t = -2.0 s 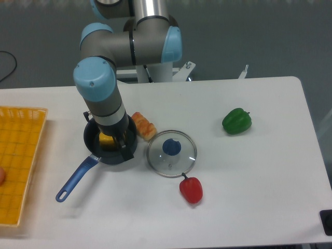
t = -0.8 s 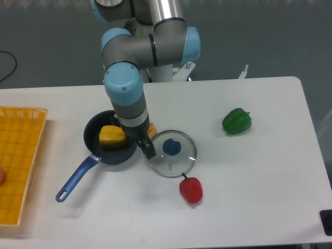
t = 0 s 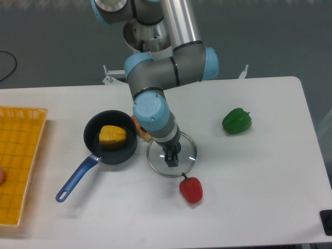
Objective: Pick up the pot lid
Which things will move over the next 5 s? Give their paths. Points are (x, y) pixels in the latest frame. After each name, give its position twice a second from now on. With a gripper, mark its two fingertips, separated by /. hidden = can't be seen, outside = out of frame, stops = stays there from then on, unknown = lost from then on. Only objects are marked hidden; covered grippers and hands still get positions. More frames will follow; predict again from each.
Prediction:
gripper: (177, 158)/(177, 132) (181, 168)/(181, 142) (177, 168)/(178, 142) (172, 164)/(174, 139) (172, 163)/(174, 138) (174, 164)/(175, 139) (175, 163)/(176, 139) (172, 163)/(174, 139) (173, 162)/(175, 140) (173, 162)/(175, 143) (174, 160)/(175, 145)

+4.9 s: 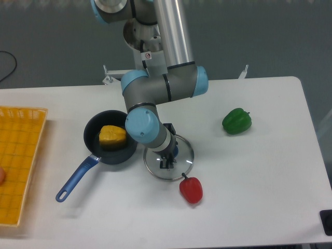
glass pot lid with blue knob: (169, 157) (168, 158) (168, 160) (165, 160) (161, 159) stops
gripper: (174, 160)/(175, 145) (175, 160)/(176, 146) (176, 160)/(176, 148) (176, 160)/(177, 147) (175, 163)/(175, 147) (166, 174)/(167, 147) (150, 179)/(156, 153) (145, 179)/(155, 154) (153, 175)/(165, 151) (141, 180)/(157, 158) (145, 172)/(160, 151)

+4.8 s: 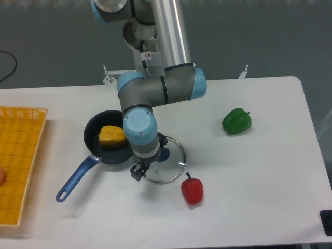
glass pot lid with blue knob: (161, 159) (161, 159) (161, 160) (160, 160) (160, 161) (160, 161) (158, 162) (160, 157) (163, 152) (160, 149) (153, 150)
gripper: (144, 174)/(159, 152) (152, 165)/(168, 144) (153, 163)/(168, 143) (155, 163)/(166, 147) (157, 163)/(165, 149) (158, 162)/(164, 151) (155, 163)/(160, 152) (157, 158)/(162, 147) (161, 152)/(165, 140) (163, 148)/(164, 135) (151, 150)/(150, 138)

